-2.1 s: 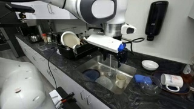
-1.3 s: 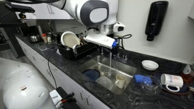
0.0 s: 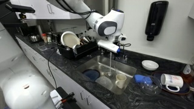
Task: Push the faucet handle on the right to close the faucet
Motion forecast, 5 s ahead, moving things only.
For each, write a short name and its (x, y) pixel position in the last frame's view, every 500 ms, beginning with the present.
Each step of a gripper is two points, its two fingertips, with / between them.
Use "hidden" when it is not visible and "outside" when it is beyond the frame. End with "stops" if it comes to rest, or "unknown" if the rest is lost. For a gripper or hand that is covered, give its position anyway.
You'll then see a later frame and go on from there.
gripper: (115, 59)/(106, 55) (118, 56)/(109, 52) (119, 55)/(114, 52) (119, 54)/(118, 53) (119, 54)/(119, 54) (123, 55)/(123, 55) (125, 56)/(125, 56) (130, 57)/(130, 57) (129, 57)/(129, 56) (128, 57)/(128, 57) (127, 54)/(127, 54)

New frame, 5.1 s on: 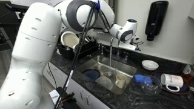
gripper: (126, 55)/(126, 55) (126, 56)/(126, 56) (128, 57)/(127, 57) (129, 57)/(129, 57) (134, 57)/(133, 57) (135, 56)/(135, 56) (134, 54)/(134, 54) (134, 56)/(134, 56) (130, 58)/(130, 58) (125, 59)/(125, 59) (126, 59)/(126, 59)

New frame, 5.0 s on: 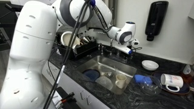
gripper: (126, 59)/(126, 59) (128, 57)/(128, 57) (131, 56)/(131, 56) (135, 58)/(135, 58) (139, 56)/(139, 56) (140, 56)/(139, 56) (135, 58)/(135, 58) (129, 59)/(129, 59) (128, 60)/(128, 60) (131, 59)/(131, 59) (131, 59)/(131, 59)

